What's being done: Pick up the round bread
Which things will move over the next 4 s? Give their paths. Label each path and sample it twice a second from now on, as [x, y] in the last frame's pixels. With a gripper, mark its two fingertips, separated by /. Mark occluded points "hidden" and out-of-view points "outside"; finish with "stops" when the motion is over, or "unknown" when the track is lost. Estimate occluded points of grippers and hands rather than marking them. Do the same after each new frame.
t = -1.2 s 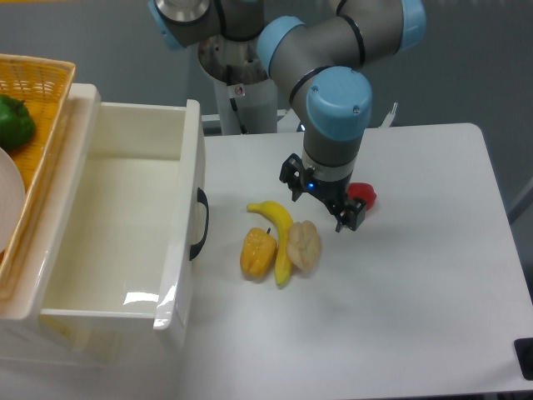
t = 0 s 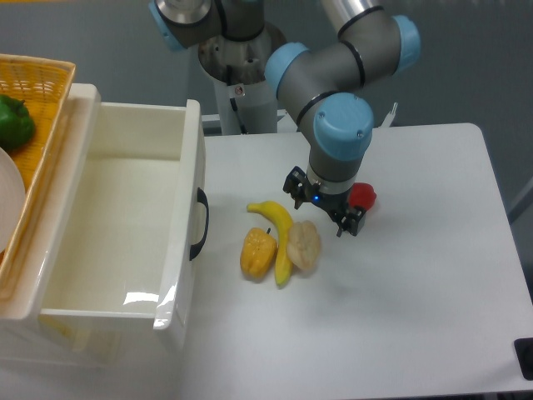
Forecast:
round bread: [304, 246] [304, 246] [304, 246] [304, 246] [304, 246] [306, 247] [310, 249] [319, 243] [329, 234]
gripper: [339, 232]/[300, 207] [336, 236]/[296, 215] [326, 238]/[288, 217] [320, 241]/[282, 219] [318, 241]/[282, 221] [305, 236]/[296, 230] [306, 236]/[302, 234] [319, 238]/[315, 235] [334, 216]/[330, 213]

